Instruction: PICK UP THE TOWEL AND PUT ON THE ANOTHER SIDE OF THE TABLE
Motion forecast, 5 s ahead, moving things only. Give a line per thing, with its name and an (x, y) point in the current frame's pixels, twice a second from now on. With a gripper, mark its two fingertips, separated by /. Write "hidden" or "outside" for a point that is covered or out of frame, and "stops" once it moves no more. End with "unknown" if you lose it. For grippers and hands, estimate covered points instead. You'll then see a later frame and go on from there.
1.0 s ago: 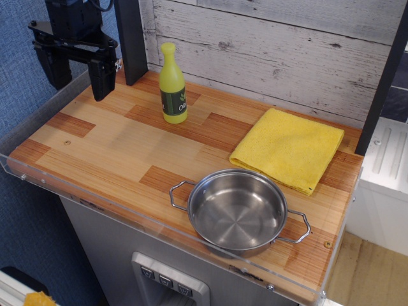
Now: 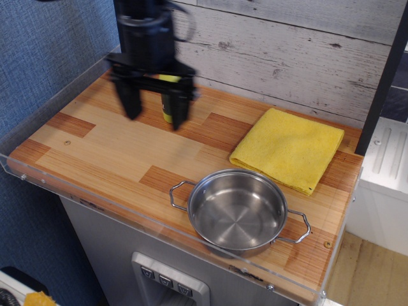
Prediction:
yellow folded towel: (288, 149) (288, 149) (288, 149) (288, 149) (288, 149) (254, 144) (224, 141) (208, 148) (189, 156) (155, 151) (135, 148)
black robot gripper: (133, 119)/(177, 129) (202, 127)/(248, 136) (267, 140)/(290, 145) (277, 152)/(284, 153) (278, 156)/(286, 157) (246, 152)/(253, 152) (217, 150)/(225, 149) (201, 158)/(209, 157) (182, 166)/(191, 164) (148, 161)/(156, 159) (128, 157)/(136, 156)

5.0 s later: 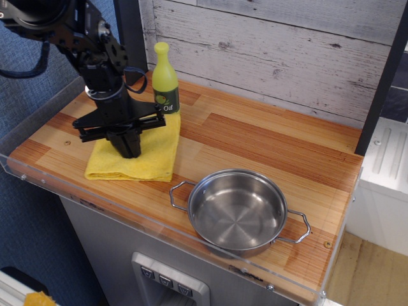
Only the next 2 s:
yellow folded towel: (135, 148) (105, 153) (90, 157) stops
black robot gripper: (128, 157)/(136, 156) (96, 162)/(105, 162) (74, 168)/(89, 166) (51, 144)/(93, 141) (51, 124)/(101, 122)

